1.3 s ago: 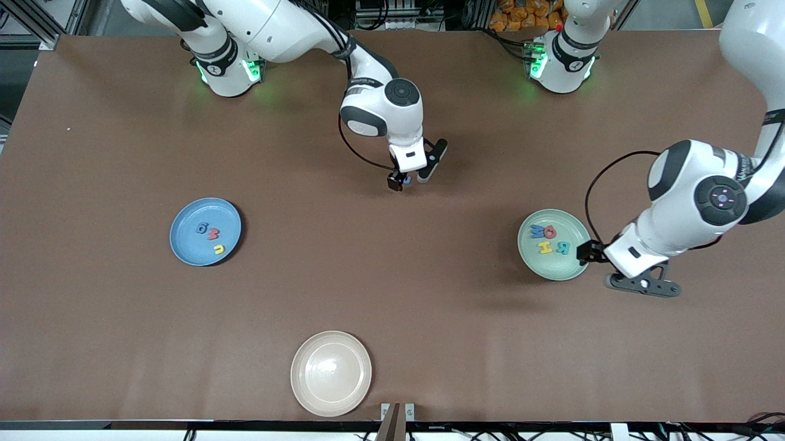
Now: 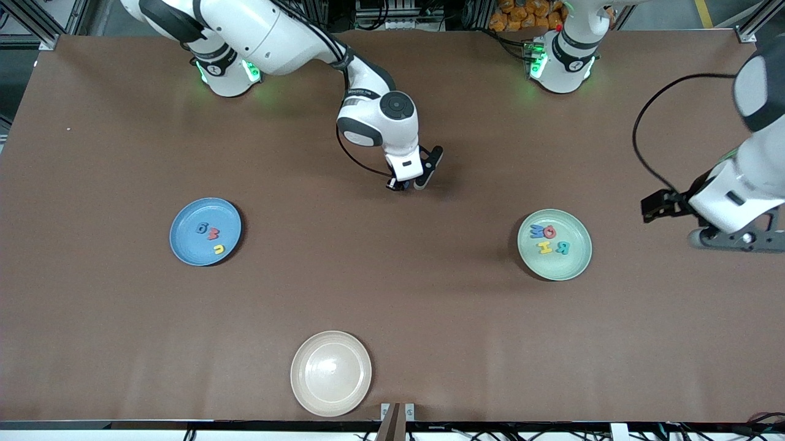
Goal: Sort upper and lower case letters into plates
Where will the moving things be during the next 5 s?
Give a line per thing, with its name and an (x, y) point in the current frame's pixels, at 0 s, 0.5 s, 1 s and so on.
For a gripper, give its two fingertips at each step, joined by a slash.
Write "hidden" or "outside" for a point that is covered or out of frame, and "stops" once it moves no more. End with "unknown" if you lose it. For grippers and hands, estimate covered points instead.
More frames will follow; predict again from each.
small blue letter m: (407, 183) hidden hidden hidden (212, 213) stops
robot's left gripper: (648, 219)/(698, 221) (667, 197)/(719, 203) (649, 194)/(702, 202) (652, 189)/(705, 198) (653, 185)/(706, 193) (657, 185)/(710, 192) (654, 185)/(706, 192) (654, 185)/(707, 192) (656, 185)/(708, 192) (658, 185)/(710, 192) (661, 191)/(713, 196)
robot's right gripper: (400, 188)/(405, 181) (381, 196)/(387, 189) (283, 215)/(291, 208) (198, 210)/(207, 206) (185, 210)/(202, 203) (146, 223)/(181, 211) (90, 213)/(133, 202) (53, 202)/(100, 194) (42, 181)/(90, 176) (48, 156)/(95, 156) (64, 146)/(113, 143)

